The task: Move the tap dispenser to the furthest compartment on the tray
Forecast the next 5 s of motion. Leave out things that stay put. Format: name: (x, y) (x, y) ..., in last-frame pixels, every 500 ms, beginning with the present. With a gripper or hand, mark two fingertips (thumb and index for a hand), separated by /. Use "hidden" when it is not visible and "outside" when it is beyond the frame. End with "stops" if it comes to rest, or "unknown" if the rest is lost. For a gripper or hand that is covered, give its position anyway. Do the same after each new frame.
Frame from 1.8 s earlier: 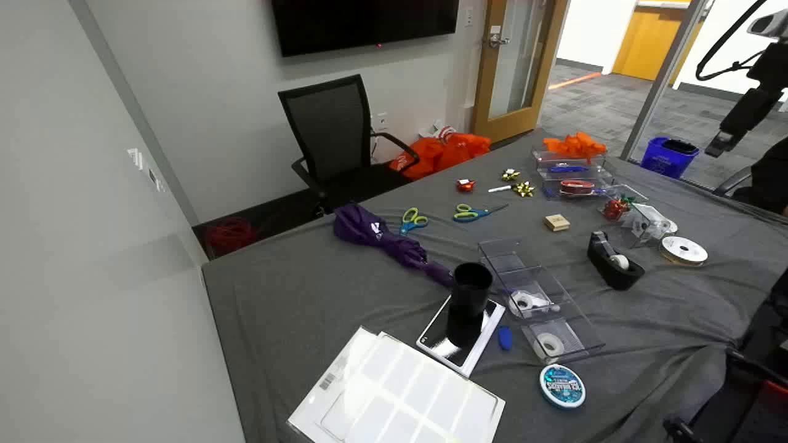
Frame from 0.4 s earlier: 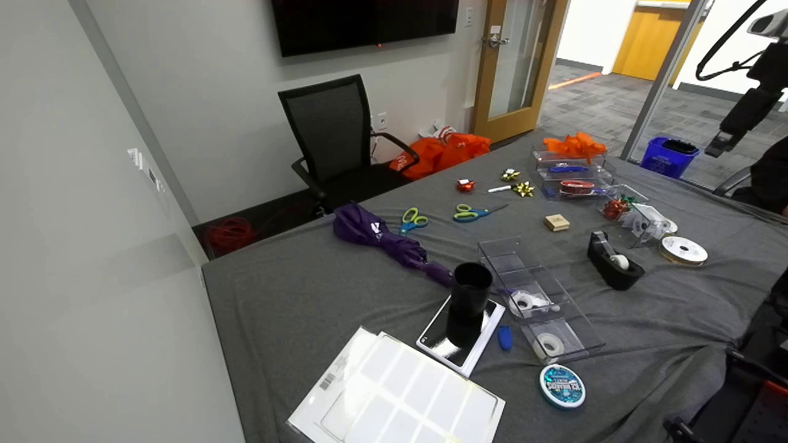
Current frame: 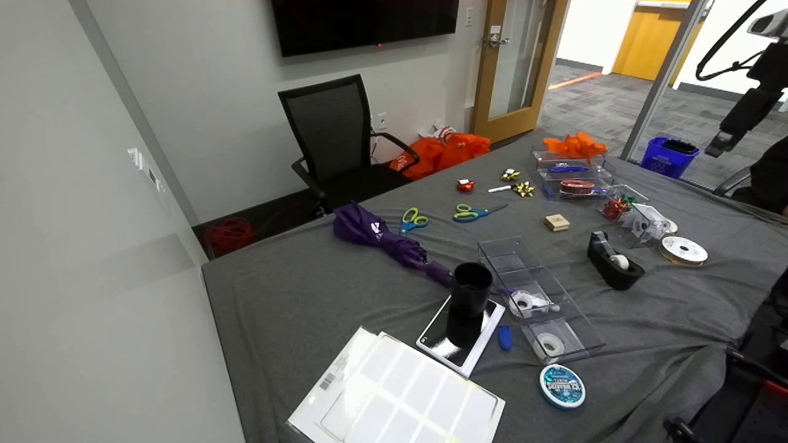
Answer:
gripper: (724, 146)/(713, 153) (724, 146)/(713, 153) (724, 146)/(713, 153) (724, 146)/(713, 153) (724, 146)/(713, 153) (724, 146)/(713, 153) (724, 146)/(713, 153) (724, 146)/(713, 153) (719, 147)/(708, 154) (658, 172)/(641, 180) (610, 202)/(593, 208)

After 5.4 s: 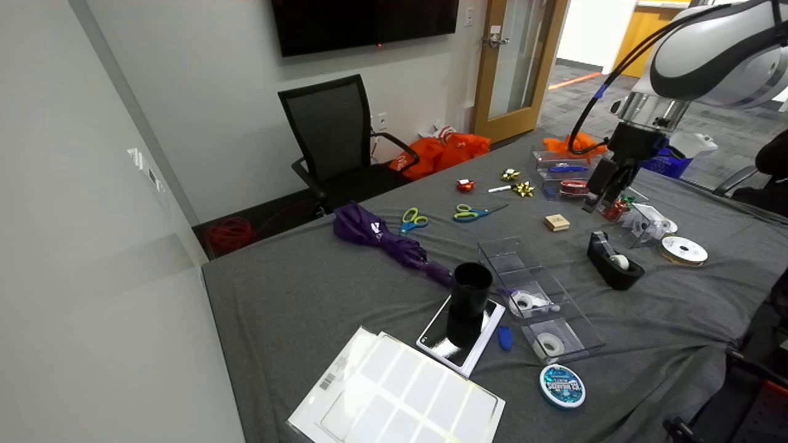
gripper: (606, 203)/(589, 209) (584, 219)/(564, 229) (562, 249)/(543, 263) (557, 266)/(540, 281) (548, 274)/(537, 283) (547, 274)/(536, 284) (545, 279)/(534, 288) (542, 283)/(530, 292) (543, 288)/(530, 299) (539, 294)/(528, 303) (532, 296)/(526, 300)

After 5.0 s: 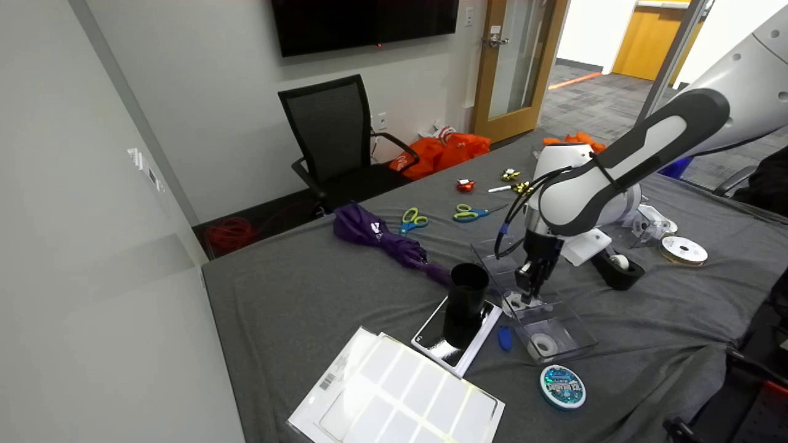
small clear tape dispenser: (522, 304) (518, 303) (517, 303) (514, 298) (511, 282) (508, 244) (510, 226) (501, 240) (493, 256) (491, 264) (491, 264)
human hand: outside outside outside outside outside (780, 139)/(784, 152) (775, 160)/(783, 172) (776, 171)/(783, 183) (777, 172)/(784, 184) (779, 170)/(786, 182) outside
gripper: (532, 296)/(526, 300) (528, 297)/(527, 298) (527, 297)/(526, 298) (524, 291)/(523, 291) (522, 279)/(522, 279) (523, 240)/(522, 240) (528, 218)/(527, 218) (517, 239)/(516, 239) (501, 250)/(500, 251) (507, 250)/(493, 253) (514, 245)/(487, 250)

